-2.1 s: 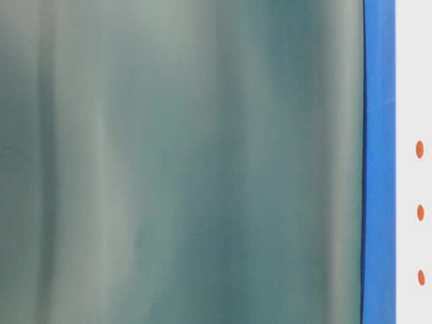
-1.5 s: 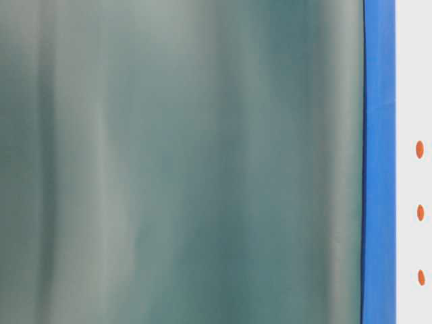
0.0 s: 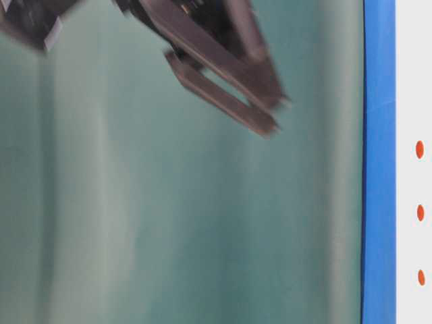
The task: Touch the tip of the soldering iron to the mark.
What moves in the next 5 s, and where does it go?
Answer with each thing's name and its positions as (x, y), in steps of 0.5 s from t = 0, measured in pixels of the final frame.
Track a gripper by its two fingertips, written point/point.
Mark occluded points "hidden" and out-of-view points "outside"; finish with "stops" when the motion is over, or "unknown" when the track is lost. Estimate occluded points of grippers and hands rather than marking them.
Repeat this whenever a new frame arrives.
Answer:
red soldering iron: hidden hidden hidden hidden hidden hidden (359, 186) (345, 189) (310, 174) (301, 166) (309, 147)
black robot gripper: (289, 104)/(278, 131) (431, 162)/(412, 178) outside outside outside outside (385, 126)/(373, 139) (367, 138)/(356, 147) (323, 138)/(317, 143) (314, 133)/(308, 138) (318, 113)/(313, 118)

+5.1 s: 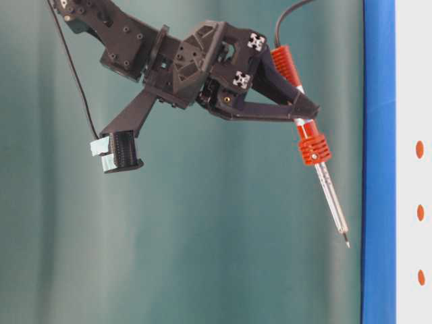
red soldering iron: (311, 142) (312, 147) (365, 163) (375, 166) (383, 169) (387, 170) (356, 170) (307, 168) (272, 160) (273, 136) (275, 113)
black robot gripper: (320, 107)/(315, 113) (319, 112)/(314, 117) (374, 129)/(369, 135) (384, 131)/(378, 136) (393, 132)/(387, 138) (397, 133)/(391, 138) (365, 135)/(360, 140) (317, 134)/(312, 139) (282, 125)/(277, 131) (284, 101)/(278, 108) (285, 77)/(280, 84)

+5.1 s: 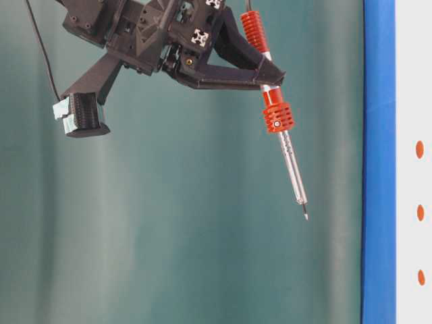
red soldering iron: (275, 109) (299, 110) (364, 109) (381, 109) (381, 109) (381, 109) (352, 112) (307, 116) (284, 112) (289, 90) (293, 68)
black robot gripper: (286, 73)/(280, 80) (308, 73)/(302, 81) (370, 71)/(364, 78) (389, 70)/(383, 77) (390, 70)/(385, 77) (390, 70)/(385, 77) (360, 74)/(355, 81) (314, 80)/(309, 87) (292, 75)/(287, 83) (296, 52)/(291, 60) (299, 29)/(295, 37)

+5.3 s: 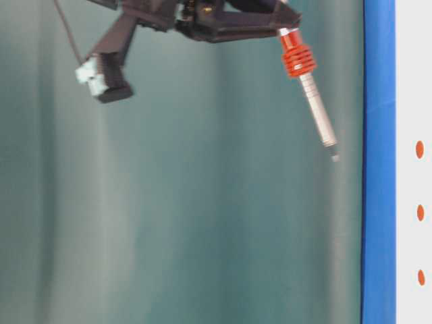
red soldering iron: (296, 54) (357, 44) (376, 43) (373, 43) (369, 44) (358, 46) (326, 50) (293, 54) (294, 61) (315, 70) (335, 81)
black robot gripper: (302, 15)/(297, 23) (363, 3)/(359, 12) (383, 1)/(379, 10) (380, 3)/(375, 11) (375, 5)/(370, 13) (364, 7)/(359, 15) (332, 9)/(327, 18) (301, 11)/(295, 21) (304, 11)/(297, 20) (327, 8)/(319, 19) (350, 10)/(340, 21)

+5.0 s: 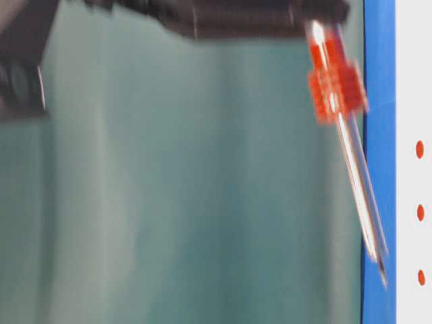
red soldering iron: (334, 78) (348, 182) hidden hidden hidden hidden hidden hidden hidden hidden hidden
black robot gripper: (350, 5)/(340, 17) (370, 124)/(358, 136) outside outside outside outside outside (412, 97)/(411, 107) (323, 109)/(314, 122) (291, 108)/(285, 119) outside

